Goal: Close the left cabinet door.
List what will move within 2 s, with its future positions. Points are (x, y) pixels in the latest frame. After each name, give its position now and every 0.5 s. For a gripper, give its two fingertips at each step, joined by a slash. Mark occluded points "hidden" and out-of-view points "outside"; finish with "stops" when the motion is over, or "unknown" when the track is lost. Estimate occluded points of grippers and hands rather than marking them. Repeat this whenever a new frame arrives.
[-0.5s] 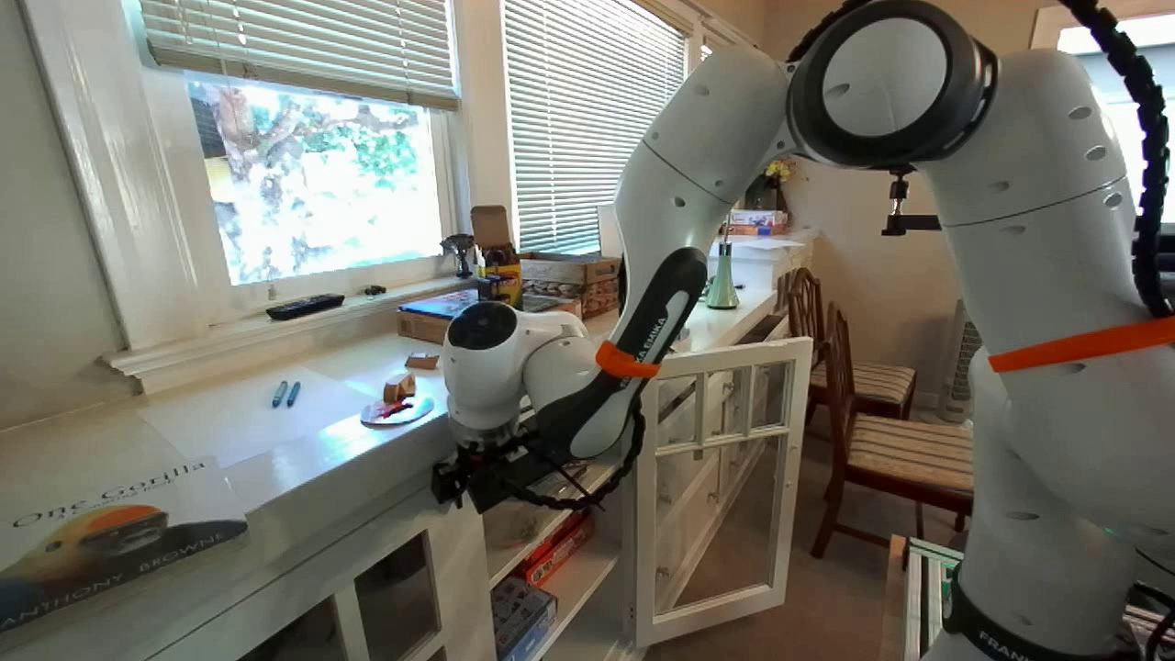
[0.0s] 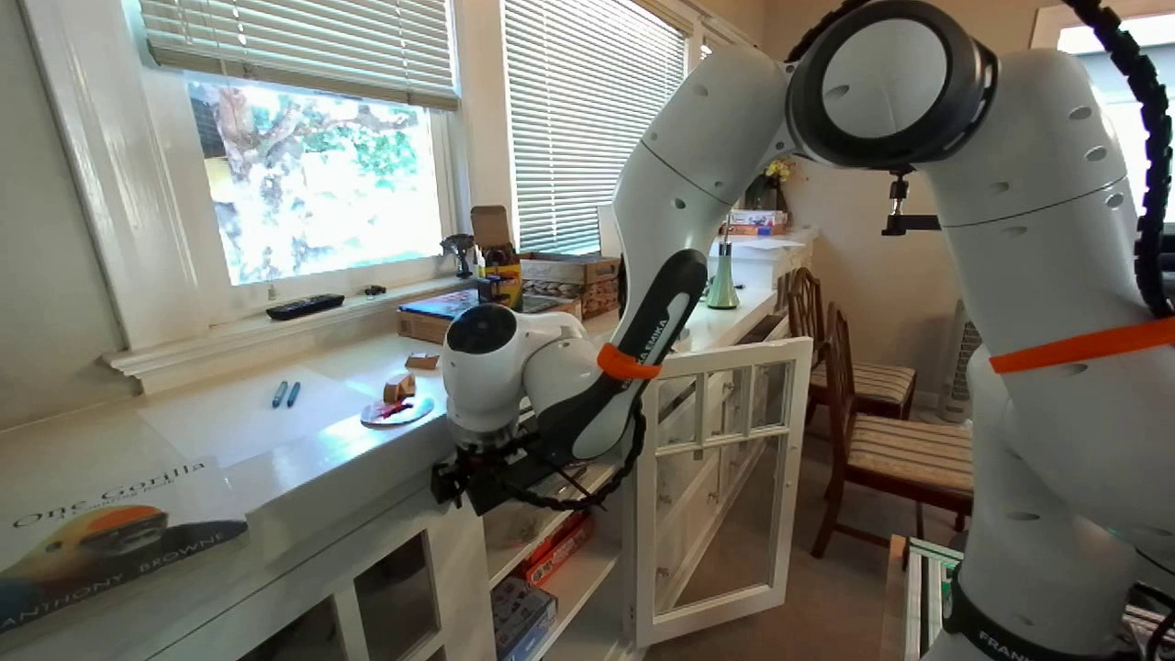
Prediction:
gripper: (509, 473)/(459, 501) (509, 476)/(457, 503) (504, 501)/(446, 526) (513, 518)/(449, 544) (530, 490)/(470, 521)

